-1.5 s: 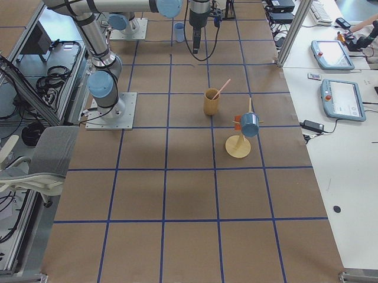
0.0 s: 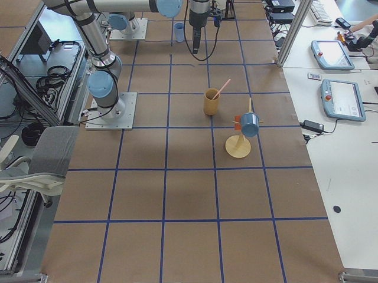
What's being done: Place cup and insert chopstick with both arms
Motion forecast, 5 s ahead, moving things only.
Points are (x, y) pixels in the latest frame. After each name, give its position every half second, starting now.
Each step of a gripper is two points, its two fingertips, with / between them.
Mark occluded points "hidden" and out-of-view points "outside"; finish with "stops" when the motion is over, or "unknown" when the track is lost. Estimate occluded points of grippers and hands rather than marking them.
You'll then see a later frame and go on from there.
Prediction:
right gripper: (196, 54)/(196, 50) (196, 54)/(196, 50) (196, 54)/(196, 50) (196, 54)/(196, 50) (196, 54)/(196, 50) (196, 54)/(196, 51) (196, 55)/(196, 51) (204, 57)/(204, 54) (214, 67)/(214, 64) (224, 78)/(224, 74) (228, 83)/(228, 79)

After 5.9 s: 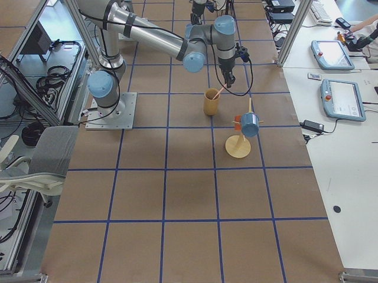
light blue cup: (191, 33) (199, 43) (208, 53) (214, 58) stops
pink chopstick: (218, 93) (218, 93) (218, 94) (219, 92) (222, 83) (227, 65) (228, 45) (225, 39) (220, 41) (220, 45) (220, 50)
right gripper: (229, 87)/(229, 83) (230, 85)/(230, 81) (230, 83)/(230, 80) (231, 79)/(231, 76) (233, 68)/(233, 66) (237, 49)/(237, 47) (236, 29)/(235, 27) (232, 23)/(231, 21) (227, 24)/(226, 22) (225, 28)/(224, 26) (222, 35)/(222, 32)
left gripper: (193, 27)/(196, 27) (199, 37)/(203, 37) (206, 47)/(210, 47) (211, 50)/(215, 50) outside outside outside outside outside outside outside

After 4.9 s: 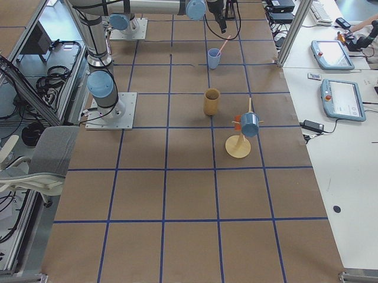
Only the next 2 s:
right gripper: (224, 33)/(224, 29) (211, 50)/(211, 47) (203, 53)/(203, 50) (199, 54)/(199, 50) (197, 54)/(197, 51)

